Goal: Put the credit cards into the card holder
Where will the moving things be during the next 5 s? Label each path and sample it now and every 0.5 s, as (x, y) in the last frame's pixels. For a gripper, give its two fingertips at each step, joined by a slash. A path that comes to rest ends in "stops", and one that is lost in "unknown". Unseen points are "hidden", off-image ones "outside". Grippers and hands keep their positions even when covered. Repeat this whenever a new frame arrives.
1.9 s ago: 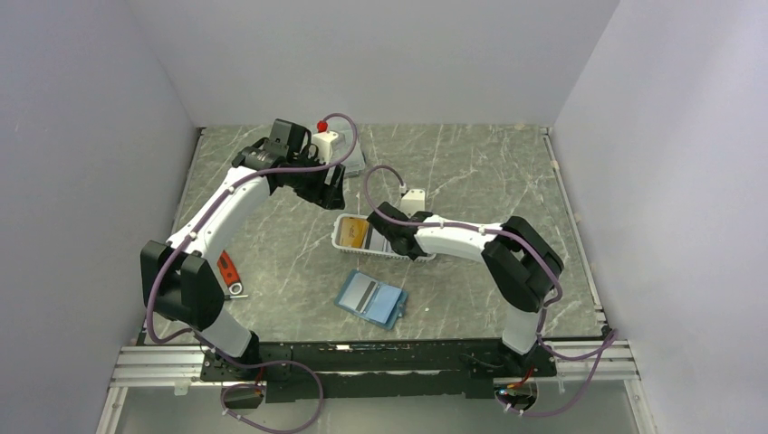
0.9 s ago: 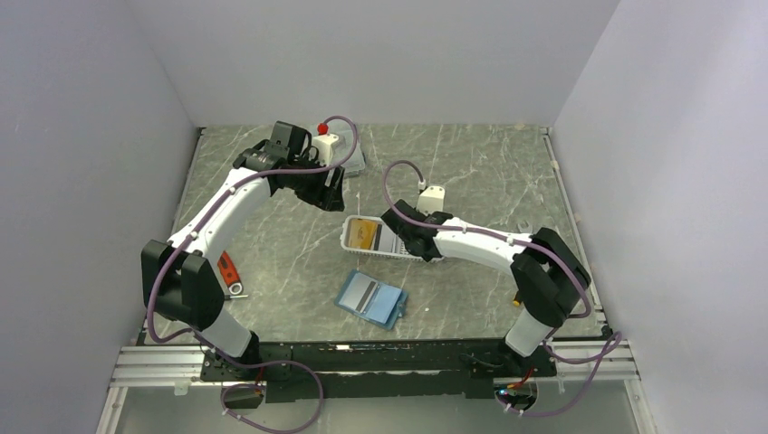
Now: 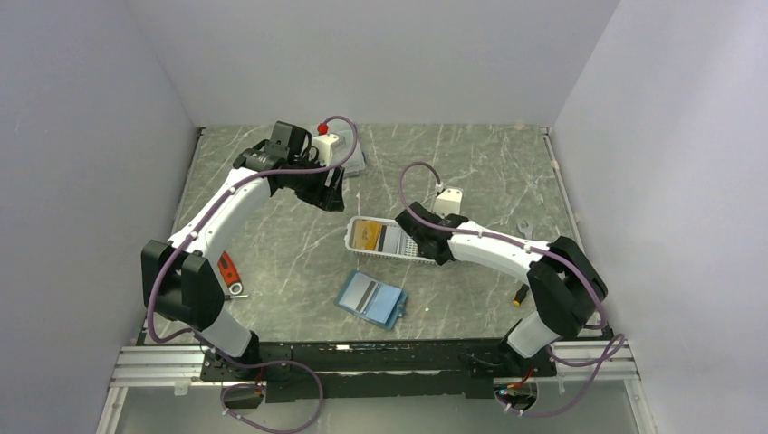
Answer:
black credit card: hidden hidden (428, 243) (430, 242) (438, 232) (445, 222) (439, 215) (433, 210) (428, 212) (427, 214) (432, 217)
robot's left gripper: (326, 199)/(344, 208) (327, 200)/(344, 208) (325, 201)/(350, 216) (329, 189)/(346, 203) (353, 188)/(371, 203) (410, 213)/(419, 215) (422, 225)/(428, 225) (426, 223)/(426, 223) (422, 225)/(423, 225) stops
robot's right gripper: (445, 239)/(447, 240) (444, 242)/(449, 243) (446, 241)/(446, 241) (452, 231)/(452, 231) (453, 230)/(453, 230) (450, 223)/(450, 223) (443, 212)/(443, 212) (439, 212)/(440, 213) (431, 213)/(435, 215) (426, 213)/(428, 215) (427, 219)/(428, 220)

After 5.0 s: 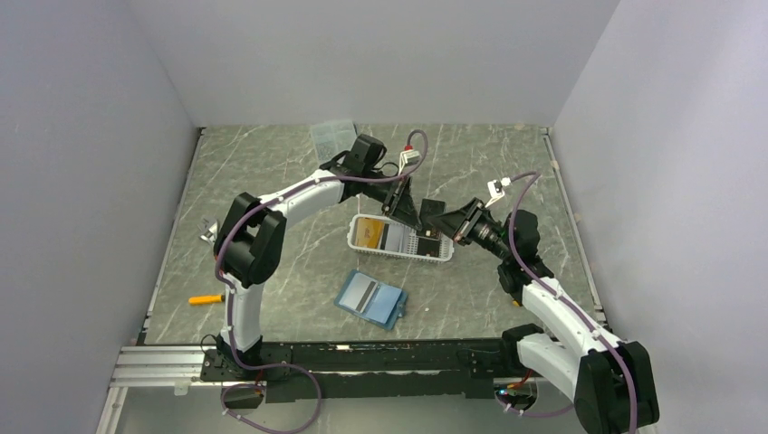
black credit card: (432, 217) (431, 220) (430, 222) (430, 222) (423, 214) (422, 212) (415, 205) (412, 208) stops
silver credit card: hidden hidden hidden hidden hidden hidden (427, 216) (425, 228) (423, 241) (415, 242) (414, 241)
robot's left gripper: (421, 228)/(422, 228) (416, 226)/(419, 227) (416, 229)/(420, 231) (419, 233)/(419, 234) (410, 224)/(411, 224) (410, 224)/(411, 224) (405, 216)/(405, 216) (400, 215)/(401, 215) stops
robot's right gripper: (427, 218)/(428, 219) (427, 225)/(428, 225) (427, 225)/(428, 226) (426, 227)/(427, 227) (425, 229)/(425, 229) (429, 229)/(429, 229) (431, 228)/(431, 228) (432, 241)/(433, 241) (439, 247)/(439, 247) (438, 239)/(448, 244) (436, 212)/(449, 215)

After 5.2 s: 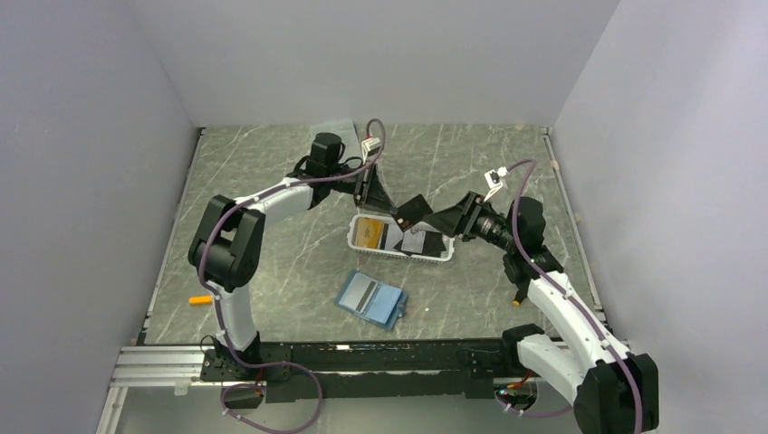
black credit card: (412, 212) (412, 198) (408, 193) (404, 197) (401, 201) (399, 204) (403, 208) (406, 227) (396, 299) (406, 329) (406, 331)
robot's left gripper: (397, 212)/(397, 212) (397, 201)/(397, 201) (394, 201)/(394, 201) (393, 204)/(393, 201) (391, 209)/(391, 209) (391, 209)/(391, 209) (392, 210)/(392, 210) (372, 218)/(376, 216) (346, 269)/(353, 269) (345, 285)/(354, 285) (337, 277)/(347, 279)
robot's right gripper: (426, 217)/(434, 218) (410, 214)/(415, 216) (412, 200)/(412, 200) (408, 206)/(408, 206) (403, 211)/(403, 211) (404, 211)/(404, 211) (405, 212)/(406, 212) (412, 231)/(412, 231) (399, 303)/(399, 303) (409, 330)/(409, 330) (409, 331)/(409, 331)

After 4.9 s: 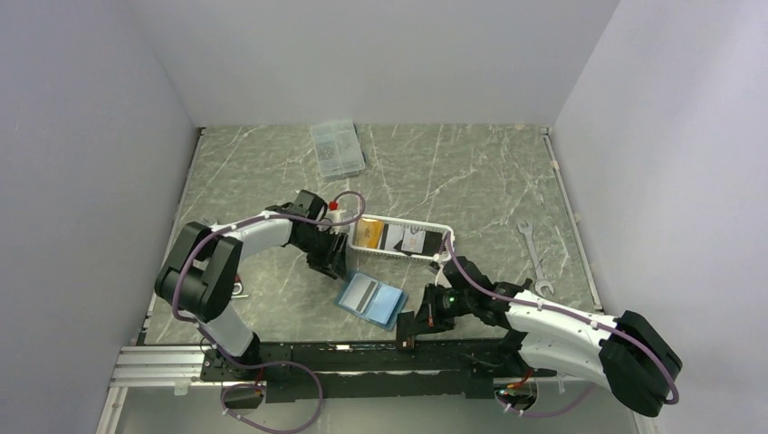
black credit card: (406, 331) (406, 331) (406, 331) (406, 331) (406, 330) (406, 329) (404, 327) (402, 324) (399, 319) (388, 308) (382, 302)
robot's left gripper: (337, 277)/(347, 278) (350, 284)/(359, 285) (358, 282)/(364, 282) (359, 290)/(363, 290) (360, 289)/(361, 289) (359, 288)/(360, 288) (359, 288)/(360, 288) (359, 288)/(360, 288) (359, 288)/(360, 288) (359, 287)/(360, 287) (353, 282)/(358, 282)
robot's right gripper: (409, 331)/(409, 331) (410, 331)/(410, 331) (411, 332)/(411, 332) (410, 331)/(410, 331) (414, 327)/(414, 327) (412, 330)/(412, 330) (408, 327)/(408, 327) (406, 324)/(406, 324) (403, 319)/(403, 319) (393, 308)/(393, 308) (385, 304)/(385, 304)

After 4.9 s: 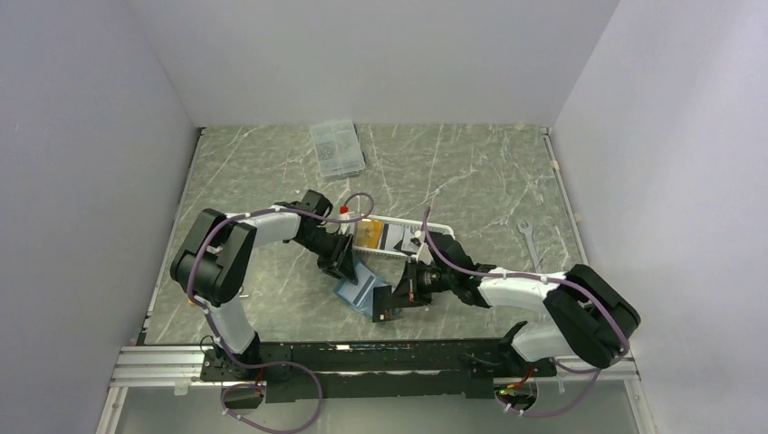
black credit card: (383, 303) (372, 295) (368, 300) (368, 301) (370, 304) (371, 306) (376, 307) (372, 308) (376, 306) (376, 301) (379, 295)
robot's left gripper: (353, 282)/(358, 282) (352, 284)/(357, 284) (341, 282)/(346, 282) (334, 277)/(339, 277) (339, 284)/(342, 283) (340, 285)/(343, 285) (350, 288)/(353, 288) stops
robot's right gripper: (386, 304)/(386, 304) (376, 295)/(376, 295) (372, 301)/(372, 301) (370, 303)/(370, 303) (376, 307)/(376, 307) (374, 307)/(374, 307) (383, 312)/(383, 312) (375, 310)/(375, 310) (379, 307)/(379, 307) (379, 305)/(379, 305) (378, 300)/(378, 300)

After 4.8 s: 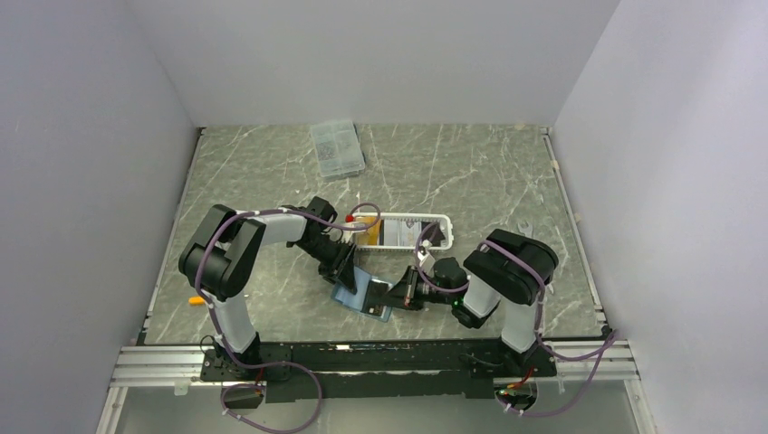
blue card holder: (366, 294) (381, 292) (388, 286) (385, 267) (384, 270) (378, 298) (375, 300) (373, 300) (377, 301) stops
black credit card: (376, 297) (386, 289) (398, 289) (404, 291) (403, 284) (392, 302) (387, 301) (384, 299) (392, 301) (389, 290) (391, 290)
robot's left gripper: (352, 291)/(356, 292) (355, 292)/(358, 292) (375, 285)/(377, 285) (372, 265)/(374, 265) (372, 264)/(375, 264) (364, 296)/(370, 295) (352, 288)/(360, 291) (342, 258)/(344, 269) (354, 281)/(349, 296) (358, 287)/(352, 299) (359, 286)/(353, 298)
robot's right gripper: (378, 300)/(378, 300) (386, 296)/(386, 296) (404, 289)/(404, 289) (408, 294)/(408, 294) (407, 288)/(407, 288) (397, 305)/(397, 305) (391, 301)/(391, 301) (388, 301)/(388, 301) (398, 305)/(398, 305) (391, 292)/(391, 292) (394, 292)/(394, 292)

